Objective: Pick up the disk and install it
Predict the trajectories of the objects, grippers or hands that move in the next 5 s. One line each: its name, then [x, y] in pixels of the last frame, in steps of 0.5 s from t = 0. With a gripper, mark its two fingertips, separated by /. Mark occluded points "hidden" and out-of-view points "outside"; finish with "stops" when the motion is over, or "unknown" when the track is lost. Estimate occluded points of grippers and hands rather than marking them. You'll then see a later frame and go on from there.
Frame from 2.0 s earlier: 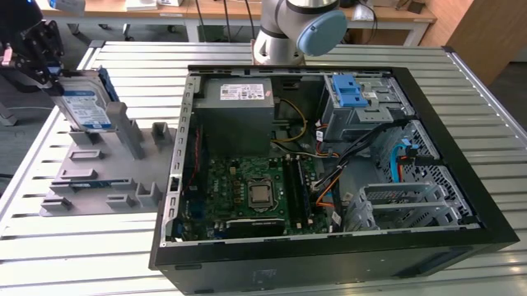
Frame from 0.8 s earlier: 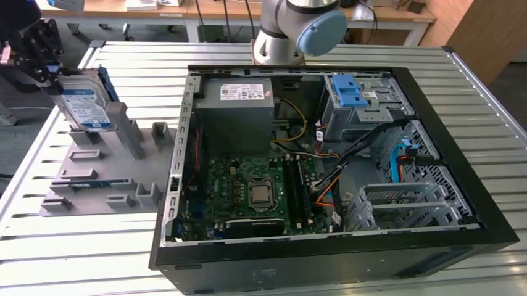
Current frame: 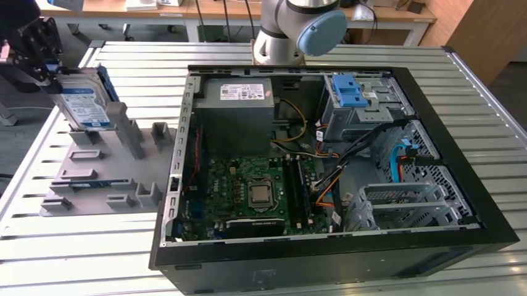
hard disk in blue caddy: [88, 101] [87, 100] [86, 99] [86, 98] [85, 98] [85, 97] [84, 96] [84, 96] [83, 95] [83, 94] [80, 90]
gripper: [62, 83]/[56, 92] [62, 82]/[55, 92] [60, 79]/[54, 89] [60, 79]/[53, 89] [59, 79]/[53, 88] [59, 78]/[53, 88] [59, 78]/[53, 88] [58, 77]/[52, 87] [58, 77]/[52, 86] [58, 77]/[52, 86] [55, 73]/[48, 82]

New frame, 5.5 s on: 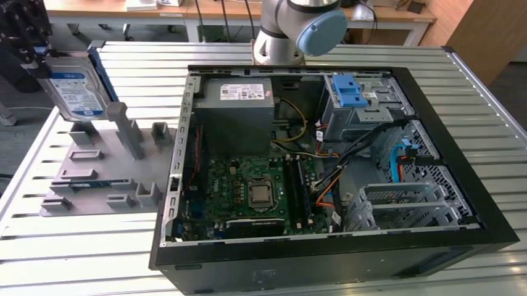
hard disk in blue caddy: [77, 86] [73, 80] [69, 73] [64, 65] [58, 55] [54, 47] [49, 38] [44, 28] [40, 19] [36, 12] [35, 11]
gripper: [51, 67]/[44, 76] [47, 60]/[40, 70] [41, 52]/[34, 62] [35, 43]/[27, 52] [28, 32]/[19, 41] [21, 22]/[12, 32] [15, 12]/[5, 21] [7, 2]/outside outside outside outside

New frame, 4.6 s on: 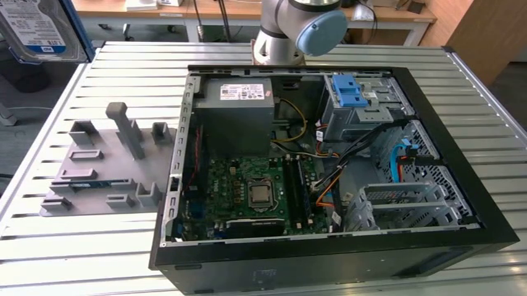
hard disk in blue caddy: [35, 11] [35, 11] [33, 13] [31, 16] [28, 22] [25, 27] [23, 31] [25, 31] [29, 31] [35, 32] [39, 33]

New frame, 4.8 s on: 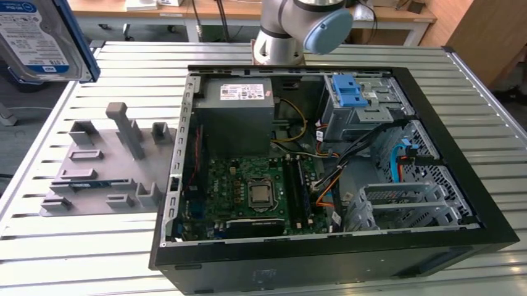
hard disk in blue caddy: [38, 32] [40, 34] [44, 34] [50, 34] [57, 33] [65, 33] [75, 34] [90, 34] [99, 35] [104, 37] [105, 42]
gripper: outside outside outside [3, 2]/outside [11, 1]/outside outside/[7, 11] [31, 0]/[21, 12] [48, 1]/[38, 12] [61, 1]/[52, 13] [63, 4]/[54, 16] [61, 9]/[52, 21]

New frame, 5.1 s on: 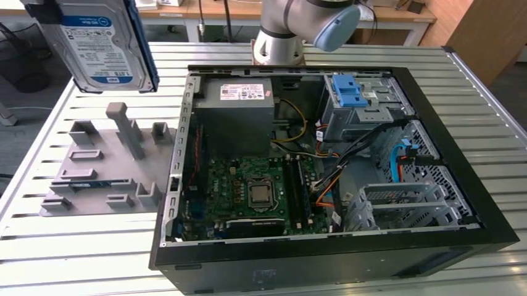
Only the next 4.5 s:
hard disk in blue caddy: [105, 43] [115, 43] [124, 44] [133, 44] [144, 45] [155, 45] [166, 45] [179, 46] [192, 46] [199, 46]
gripper: [62, 9]/[53, 22] [69, 11]/[60, 24] [80, 12]/[73, 24] [93, 12]/[86, 25] [106, 13]/[99, 25] [117, 13]/[111, 26] [130, 14]/[125, 26] [144, 14]/[139, 27] [158, 15]/[154, 27] [172, 15]/[168, 28]

